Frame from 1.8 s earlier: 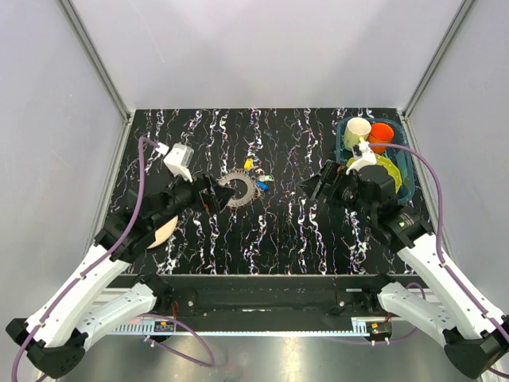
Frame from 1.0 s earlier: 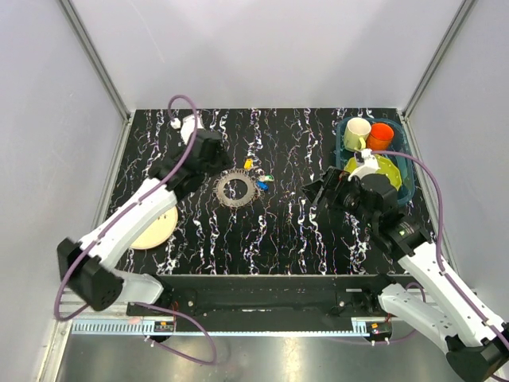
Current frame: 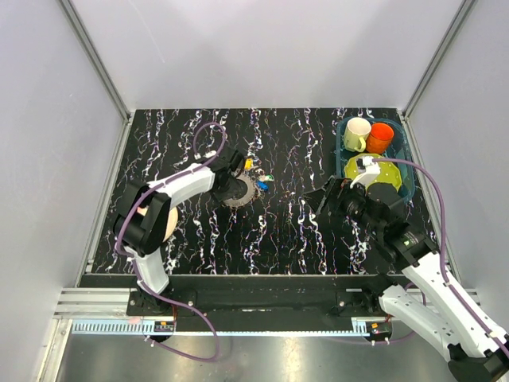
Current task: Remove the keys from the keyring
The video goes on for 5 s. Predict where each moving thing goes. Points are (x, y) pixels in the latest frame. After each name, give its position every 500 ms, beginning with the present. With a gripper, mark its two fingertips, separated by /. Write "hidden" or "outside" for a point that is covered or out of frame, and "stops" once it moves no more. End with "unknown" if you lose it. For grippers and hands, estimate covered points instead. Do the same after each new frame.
metal keyring disc: (236, 189) (237, 189) (237, 189) (240, 195) (244, 201) (250, 202) (258, 208) (249, 223) (254, 226) stops
yellow-tagged key: (248, 164) (248, 164) (248, 164) (252, 176) (256, 187) (265, 208) (269, 230) hidden (258, 254) (258, 255) (259, 259)
blue-tagged key: (262, 185) (262, 185) (262, 185) (265, 197) (268, 210) (266, 222) (265, 236) (249, 255) (253, 260) (260, 257) (254, 259)
green-tagged key: (266, 178) (266, 178) (266, 178) (265, 188) (263, 199) (265, 221) (264, 238) (247, 256) (258, 264) (262, 258) (257, 265)
robot's left gripper: (225, 202)/(236, 195) (228, 206)/(236, 201) (230, 207)/(234, 205) (223, 210)/(223, 210) (228, 208)/(228, 208) (233, 199)/(234, 199) (243, 206)/(243, 207) (244, 210)/(244, 211) (245, 216)/(245, 216) (250, 214)/(250, 214) (248, 208)/(248, 209)
robot's right gripper: (304, 195)/(325, 194) (304, 195)/(325, 195) (304, 196)/(324, 196) (299, 193)/(318, 194) (266, 179)/(285, 178) (263, 179)/(275, 173) (262, 191)/(262, 181) (266, 201)/(264, 198) (266, 195)/(261, 191) (256, 199)/(249, 193) (258, 205)/(251, 199)

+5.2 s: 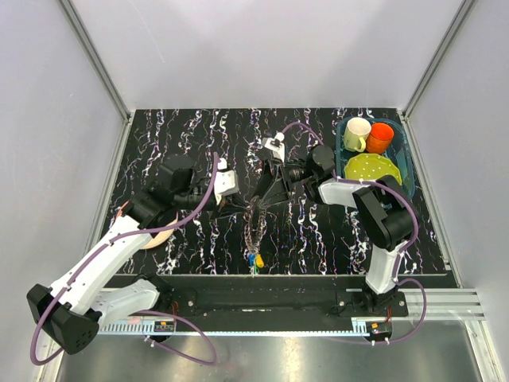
metal keyring disc: (255, 224) (251, 224) (246, 206) (242, 192) (240, 188) (241, 182) (237, 188) (218, 168) (219, 157) (221, 150) (220, 150)
yellow-tagged key: (259, 261) (242, 265) (237, 249) (234, 233) (234, 231) (231, 221) (230, 227) (225, 204) (226, 201) (229, 198) (232, 191)
blue-tagged key: (251, 259) (236, 254) (229, 237) (226, 225) (226, 219) (225, 214) (223, 221) (214, 203) (219, 196) (223, 191) (223, 189)
green-tagged key: (254, 268) (232, 255) (227, 237) (223, 226) (222, 222) (222, 217) (220, 223) (212, 206) (216, 199) (219, 195) (219, 192)
robot's left gripper: (249, 208)/(249, 208) (242, 196)/(242, 196) (217, 159)/(234, 178) (204, 155)/(226, 171) (217, 185)/(230, 193) (228, 186)/(229, 187) (222, 191)/(223, 192) (206, 176)/(208, 177) (208, 162)/(210, 162) stops
robot's right gripper: (258, 206)/(251, 200) (258, 210)/(258, 210) (256, 192)/(256, 192) (252, 177)/(252, 177) (251, 174)/(251, 174) (253, 168)/(251, 167) (250, 148)/(246, 143) (262, 131)/(269, 122) (255, 188)/(263, 175) (232, 200)/(239, 185) (225, 191)/(231, 181)

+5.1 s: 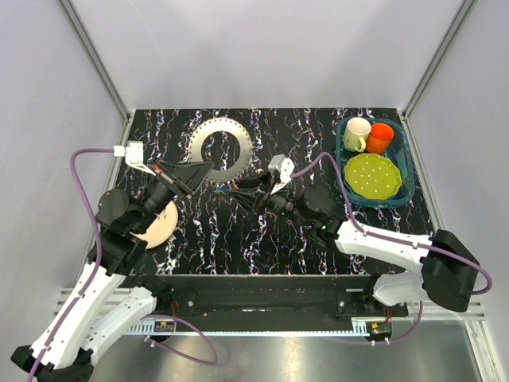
metal keyring disc: (220, 150) (218, 150) (221, 166) (224, 178) (232, 190) (241, 202) (258, 209) (255, 216) (239, 216) (244, 213) (242, 211)
yellow-tagged key: (233, 189) (235, 188) (242, 191) (249, 193) (252, 196) (254, 199) (254, 196) (253, 194) (247, 193) (245, 193) (242, 189)
blue-tagged key: (223, 189) (222, 192) (226, 203) (226, 211) hidden hidden (257, 210) (261, 217) hidden (247, 212) hidden
green-tagged key: (219, 192) (220, 196) (224, 208) (225, 213) hidden hidden hidden hidden hidden hidden hidden
robot's left gripper: (210, 161)/(212, 161) (208, 160)/(209, 160) (211, 175)/(213, 174) (210, 190)/(218, 188) (196, 187)/(210, 190) (223, 195)/(233, 207) (237, 204)/(242, 215) (238, 199)/(241, 208) (239, 199)/(242, 207) (234, 195)/(238, 205) (231, 198)/(234, 206)
robot's right gripper: (226, 188)/(231, 181) (236, 183)/(236, 183) (244, 188)/(244, 188) (248, 188)/(248, 188) (253, 187)/(253, 187) (249, 198)/(249, 198) (248, 196)/(248, 196) (251, 193)/(251, 193) (244, 192)/(244, 192) (242, 193)/(242, 193) (240, 189)/(240, 189)

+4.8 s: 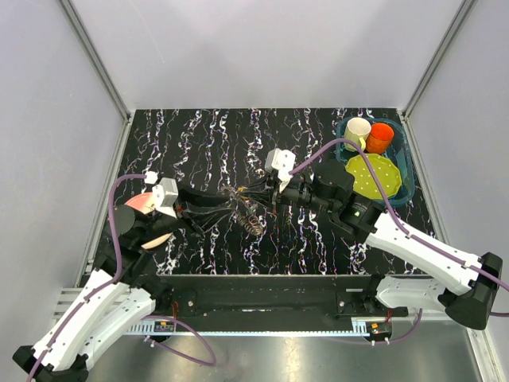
yellow-tagged key: (243, 189) (242, 189) (242, 189) (242, 189) (243, 192) (244, 194) (245, 194) (245, 194) (246, 195) (249, 201) (250, 202)
blue-tagged key: hidden hidden hidden (244, 211) hidden hidden hidden hidden hidden (251, 228) hidden
robot's left gripper: (230, 197)/(233, 207) (230, 196)/(233, 203) (230, 196)/(233, 202) (233, 199)/(236, 204) (233, 198)/(236, 203) (237, 199)/(239, 204) (239, 201)/(241, 206) (239, 194)/(242, 199) (242, 196)/(242, 196) (241, 200)/(241, 201) (242, 205)/(242, 205)
robot's right gripper: (240, 189)/(240, 189) (239, 189)/(239, 189) (239, 189)/(239, 189) (239, 189)/(239, 189) (241, 191)/(241, 191) (243, 194)/(243, 194) (243, 194)/(243, 194) (242, 194)/(242, 194) (243, 195)/(243, 195) (247, 200)/(247, 200) (249, 202)/(249, 202)

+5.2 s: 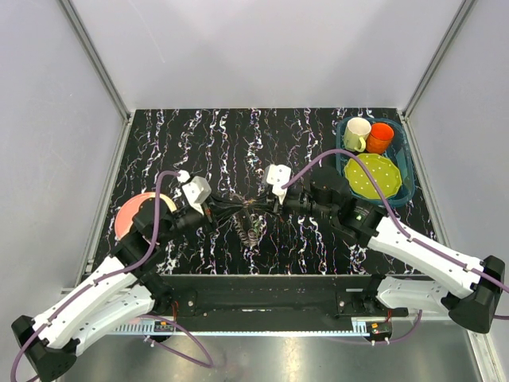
metal keyring disc: (246, 221) (248, 225) (251, 222) (251, 223) (250, 223) (249, 223) (249, 221) (248, 219) (248, 216) (248, 212) (256, 213)
blue-tagged key: hidden (251, 223) (258, 221) hidden hidden hidden hidden hidden hidden (251, 209) hidden

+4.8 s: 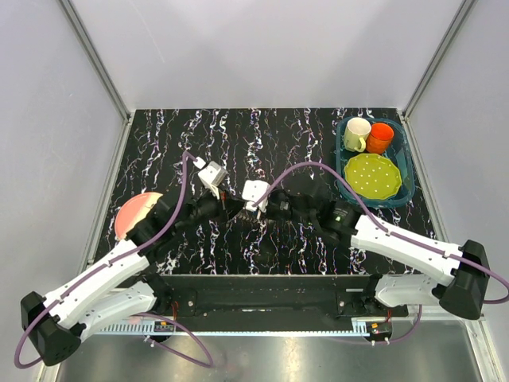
metal keyring disc: (253, 208) (257, 216) (259, 220) (258, 222) (258, 221) (257, 220) (256, 218) (255, 215) (257, 219) (262, 231) (259, 234)
robot's left gripper: (248, 203)/(248, 203) (247, 202)/(248, 202) (251, 203)/(251, 203) (252, 204)/(252, 204) (252, 203)/(252, 203) (252, 199)/(252, 199) (248, 200)/(248, 200) (246, 198)/(247, 198) (248, 198)/(252, 204) (261, 212)/(262, 223) (263, 214)/(263, 227)
robot's right gripper: (250, 199)/(250, 199) (250, 199)/(250, 199) (257, 204)/(257, 204) (261, 209)/(261, 209) (263, 206)/(263, 206) (265, 201)/(265, 201) (264, 196)/(264, 196) (267, 189)/(267, 189) (268, 201)/(268, 201) (270, 209)/(270, 209) (269, 212)/(269, 212)

